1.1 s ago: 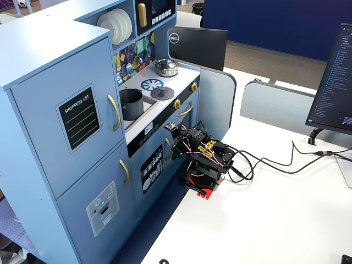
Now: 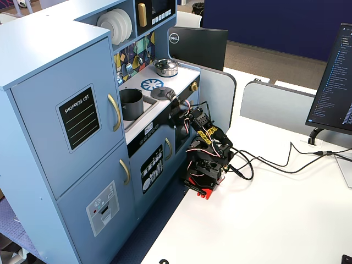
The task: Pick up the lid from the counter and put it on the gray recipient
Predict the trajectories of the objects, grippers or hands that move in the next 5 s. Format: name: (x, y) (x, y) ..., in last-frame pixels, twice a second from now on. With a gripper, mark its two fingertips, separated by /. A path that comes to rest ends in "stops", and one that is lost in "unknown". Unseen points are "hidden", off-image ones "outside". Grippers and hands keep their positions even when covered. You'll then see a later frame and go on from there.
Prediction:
gray pot lid: (162, 93) (162, 93) (162, 93) (162, 93) (163, 93) (162, 92) (152, 89) (143, 86) (134, 85) (132, 89) (130, 93)
black robot gripper: (159, 125)/(162, 124) (163, 96)/(170, 93) (160, 91)/(169, 88) (155, 93)/(164, 88) (156, 91)/(164, 88) (158, 89)/(161, 87) (149, 86)/(152, 84) (139, 83)/(142, 81) (131, 82)/(134, 79) (128, 87)/(131, 84) (126, 91)/(129, 88)

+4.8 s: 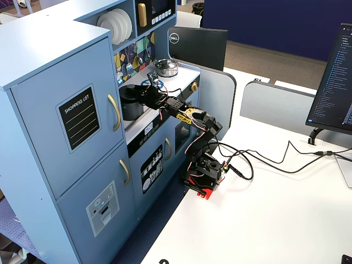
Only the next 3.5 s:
black robot gripper: (126, 90)/(129, 87) (125, 92)/(129, 89) (124, 94)/(131, 89) (139, 107)/(145, 102) (151, 128)/(155, 124) (159, 151)/(161, 149) (172, 163)/(174, 162) (170, 162)/(172, 161)

